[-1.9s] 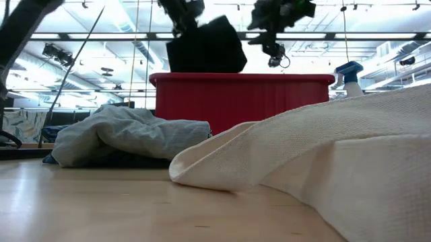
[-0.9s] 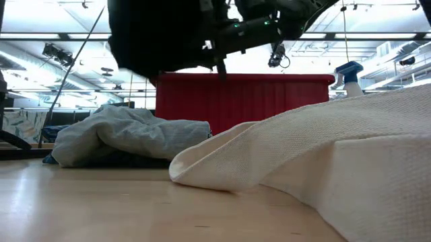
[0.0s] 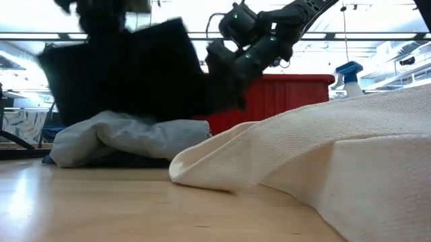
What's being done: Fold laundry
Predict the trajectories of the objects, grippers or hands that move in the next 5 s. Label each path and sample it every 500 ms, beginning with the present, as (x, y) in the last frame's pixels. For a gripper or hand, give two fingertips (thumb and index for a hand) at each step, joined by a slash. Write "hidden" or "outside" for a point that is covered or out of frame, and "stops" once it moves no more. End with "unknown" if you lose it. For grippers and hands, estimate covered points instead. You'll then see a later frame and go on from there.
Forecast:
black folded garment: (125, 79) (111, 106) (106, 120) (106, 120) (106, 120) (106, 120) (106, 120) (106, 120) (106, 120) (106, 120) (108, 113)
light gray folded garment: (130, 140) (127, 147) stops
hand on the left: outside outside outside outside outside outside (82, 51)/(71, 9) (25, 74)/(41, 29) (34, 104)/(78, 39) (44, 134)/(115, 49) (116, 118)/(141, 55)
robot's left gripper: (126, 78)/(125, 77) (116, 59)/(104, 25) (141, 94)/(135, 85) (190, 61)/(196, 48) (231, 71)/(242, 61) (224, 99)/(234, 90) (206, 125)/(219, 118) (194, 137)/(209, 130) (190, 142)/(206, 136) (197, 149)/(211, 143) (219, 138)/(220, 138)
robot's right gripper: (199, 110)/(205, 119) (241, 106)/(246, 116) (228, 74)/(233, 87) (239, 47)/(245, 59) (244, 37)/(247, 48) (247, 63)/(251, 71) (245, 101)/(252, 108) (256, 122)/(272, 130) (267, 133)/(284, 138) (258, 140)/(273, 148) (241, 128)/(246, 135)

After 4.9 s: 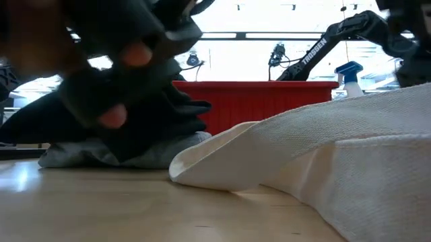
black folded garment: (108, 116) (111, 104) (106, 125) stops
dark gray garment: hidden hidden (232, 65) (266, 44) (282, 57) (286, 92) (290, 126) (288, 134) (286, 141) stops
robot's left gripper: (217, 142)/(218, 141) (217, 105)/(218, 105) (225, 52)/(225, 52) (256, 20)/(257, 19) (267, 14)/(268, 14) (260, 85)/(261, 83) (231, 130)/(233, 128) (206, 136)/(221, 130) (222, 89)/(231, 79) (236, 68)/(237, 54) (226, 97)/(226, 86)
robot's right gripper: (244, 131)/(250, 138) (244, 106)/(244, 108) (250, 45)/(251, 47) (287, 6)/(287, 9) outside (344, 46)/(344, 51) (344, 99)/(350, 110) (340, 111)/(348, 119) (346, 88)/(351, 100) (309, 53)/(305, 67) (288, 79)/(284, 93)

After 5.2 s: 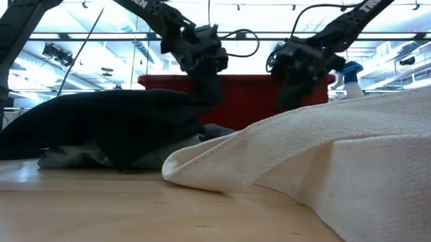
dark gray garment: (286, 141) (286, 141) (286, 141) (286, 141) (286, 141) (290, 128) (293, 119) (291, 139) (291, 140) (285, 138) (262, 132)
robot's left gripper: (220, 107)/(222, 100) (212, 108)/(215, 103) (237, 90)/(238, 80) (231, 97)/(234, 88) (228, 98)/(231, 90) (226, 95)/(230, 86) (234, 86)/(238, 75) (215, 109)/(222, 102) (207, 134)/(216, 125) (210, 146)/(214, 143) (206, 102)/(207, 101)
robot's right gripper: (274, 100)/(271, 109) (254, 88)/(254, 95) (302, 77)/(304, 89) (343, 121)/(354, 134) (317, 152)/(325, 161) (323, 128)/(323, 129) (283, 100)/(283, 100) (272, 146)/(273, 146) (270, 148)/(273, 149) (268, 147)/(271, 148) (273, 149)/(277, 151)

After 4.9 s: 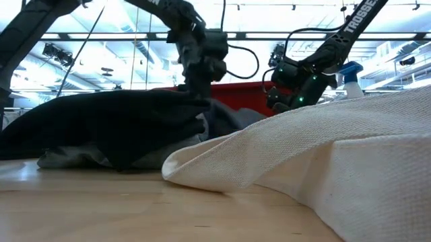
black folded garment: (106, 125) (104, 126) (104, 126) (102, 125) (98, 125) (94, 124) (93, 124) (93, 125) (93, 125) (93, 124) (93, 128)
dark gray garment: (263, 132) (261, 134) (260, 136) (259, 137) stops
light gray folded garment: (125, 147) (124, 149) (124, 149) (121, 149) (117, 149) (113, 149) stops
robot's left gripper: (208, 105)/(208, 104) (198, 117)/(203, 112) (206, 107)/(218, 94) (202, 84)/(205, 74) (153, 94)/(149, 84) (126, 108)/(120, 102) (128, 75)/(123, 70) (130, 75)/(120, 66) (143, 119)/(132, 114) (137, 117)/(135, 115) (131, 68)/(119, 53)
robot's right gripper: (272, 149)/(275, 150) (279, 151)/(283, 152) (285, 137)/(289, 138) (283, 78)/(289, 85) (228, 33)/(233, 57) (180, 62)/(195, 93) (171, 72)/(190, 99) (170, 76)/(187, 100) (169, 74)/(186, 98) (182, 92)/(202, 115) (201, 90)/(220, 109)

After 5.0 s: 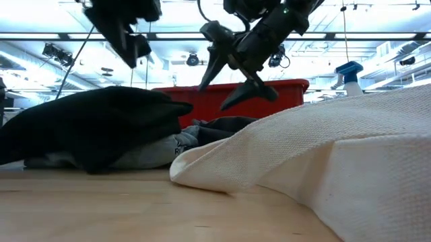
black folded garment: (93, 128) (93, 128) (93, 128) (93, 128) (89, 101) (85, 93) (84, 82) (86, 70) (95, 65) (104, 67) (112, 70)
robot's left gripper: (131, 68)/(119, 53) (147, 56)/(125, 39) (129, 103)/(94, 105) (131, 112)/(119, 121) (106, 53)/(106, 53) (87, 43)/(87, 43) (92, 27)/(92, 27) (100, 1)/(101, 1) outside outside outside
robot's right gripper: (201, 90)/(220, 109) (211, 86)/(228, 103) (215, 87)/(230, 104) (215, 87)/(230, 104) (215, 46)/(223, 70) (178, 57)/(183, 83) (172, 103)/(176, 120) (164, 80)/(164, 80) (172, 75)/(173, 75) (172, 68)/(172, 68) (183, 94)/(183, 94)

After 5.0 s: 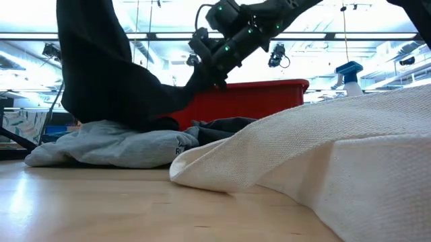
black folded garment: (112, 70) (108, 71) (105, 70) (102, 70) (101, 70) (106, 74) (113, 91) (110, 99) (107, 107) stops
robot's left gripper: outside outside outside outside (118, 3)/(118, 3) (144, 22)/(145, 22) (166, 69)/(167, 70) (165, 96)/(174, 99) (143, 15)/(148, 12) (88, 67)/(82, 71) (72, 65)/(72, 63)
robot's right gripper: (183, 94)/(183, 94) (174, 116)/(174, 117) (180, 123)/(185, 126) (150, 73)/(157, 81) (145, 123)/(153, 127) (161, 104)/(167, 110) (202, 121)/(207, 124) (240, 105)/(243, 108) (251, 72)/(254, 76) (223, 65)/(226, 75) (177, 61)/(182, 72)

